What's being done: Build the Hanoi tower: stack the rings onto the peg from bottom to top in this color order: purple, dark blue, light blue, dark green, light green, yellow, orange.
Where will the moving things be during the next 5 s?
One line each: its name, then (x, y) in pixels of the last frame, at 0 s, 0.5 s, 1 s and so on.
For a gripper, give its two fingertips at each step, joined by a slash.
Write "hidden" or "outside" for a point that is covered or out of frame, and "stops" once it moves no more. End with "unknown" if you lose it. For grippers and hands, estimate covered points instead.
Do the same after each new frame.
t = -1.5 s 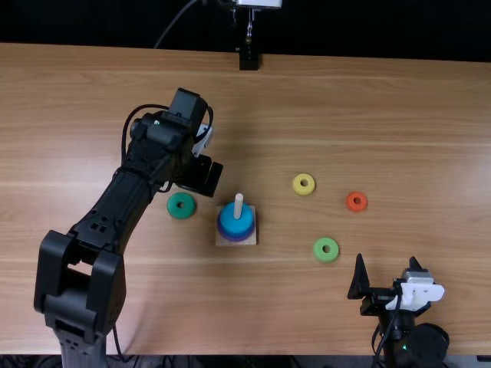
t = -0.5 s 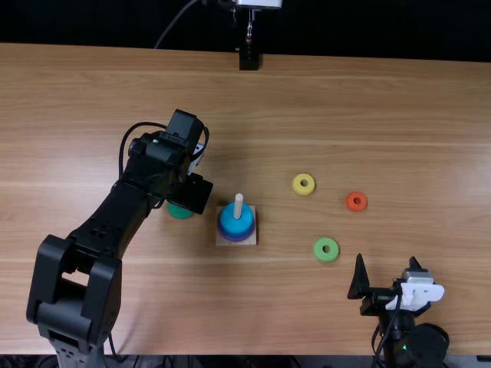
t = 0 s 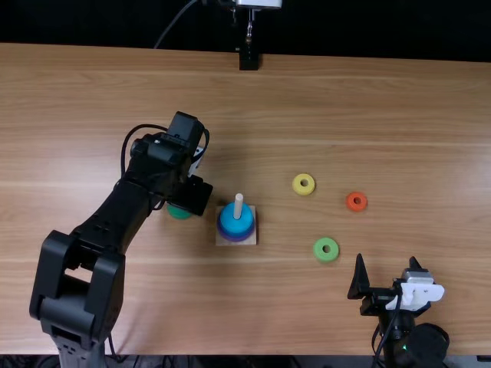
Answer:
dark green ring: (181, 205) hidden hidden hidden (181, 205) (184, 197) (188, 185) (206, 185) (226, 189) (233, 193) (238, 196)
robot's left gripper: (153, 190)/(195, 204) (151, 201)/(193, 215) (153, 205)/(194, 219) (156, 206)/(196, 219) (168, 200)/(194, 209) (172, 188)/(199, 195) (162, 184)/(193, 190) (191, 181)/(223, 187) (210, 184)/(243, 189) (216, 188)/(249, 194) (222, 191)/(255, 198)

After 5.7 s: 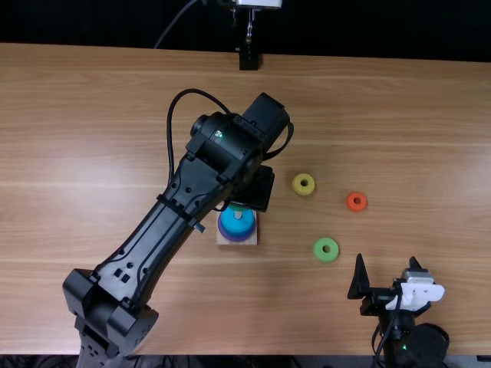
dark green ring: (240, 198) (239, 204) (238, 211) stops
robot's left gripper: (224, 192)/(257, 199) (223, 192)/(257, 199) (212, 188)/(257, 196) (199, 150)/(249, 152) (113, 129)/(163, 116) (88, 167)/(141, 174) (83, 217)/(136, 227) (77, 250)/(129, 256) (72, 253)/(125, 254) (73, 254)/(125, 255) (77, 257)/(128, 259)

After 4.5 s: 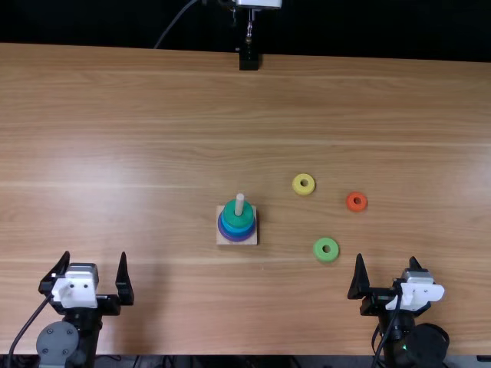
robot's right gripper: (359, 255)/(410, 257) (360, 255)/(410, 257) (359, 255)/(410, 257) (359, 255)/(410, 257) (360, 255)/(411, 256) (379, 236)/(433, 242) (342, 216)/(396, 211) (323, 234)/(371, 225) (300, 231)/(344, 231) (305, 233)/(349, 233) (304, 233)/(347, 233)

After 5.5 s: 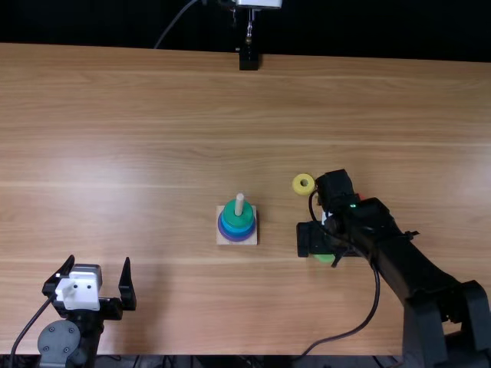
light green ring: (326, 250) (326, 250) (326, 249) hidden hidden hidden hidden hidden hidden (239, 207) (239, 210)
robot's right gripper: (302, 245)/(345, 243) (304, 249)/(347, 252) (312, 247)/(336, 250) (310, 226)/(336, 225) (288, 194)/(316, 184) (257, 209)/(284, 192) (234, 201)/(259, 184) (226, 200)/(250, 183) (224, 202)/(249, 185) (216, 206)/(249, 182) (205, 175)/(248, 153)

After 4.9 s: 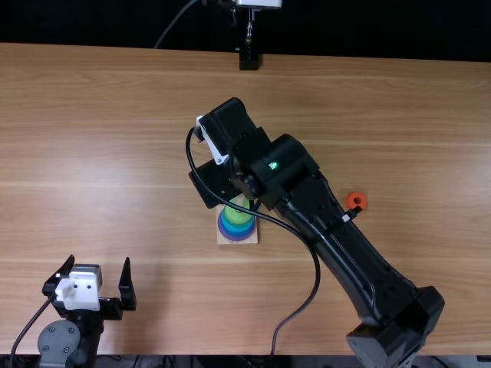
robot's right gripper: (199, 181)/(240, 156) (251, 146)/(300, 138) (269, 172)/(316, 169) (278, 179)/(324, 179) (279, 175)/(322, 176) (280, 176)/(322, 177) (280, 180)/(322, 180) (286, 182)/(316, 182) (290, 182)/(312, 182) (293, 169)/(316, 167) (289, 176)/(313, 168)

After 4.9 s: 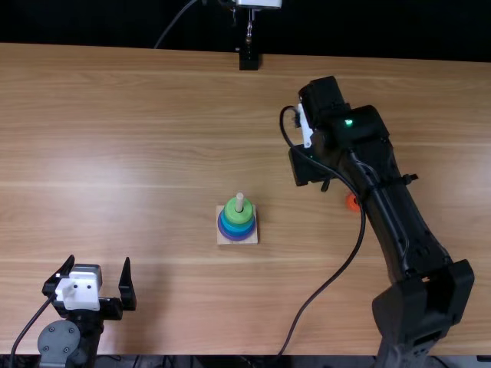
robot's right gripper: (293, 173)/(318, 166) (259, 186)/(283, 173) (233, 199)/(256, 182) (229, 200)/(252, 182) (227, 202)/(248, 185) (224, 206)/(253, 183) (224, 191)/(263, 165) (291, 170)/(339, 162) (325, 200)/(372, 201) (330, 193)/(375, 197) (337, 187)/(381, 195)

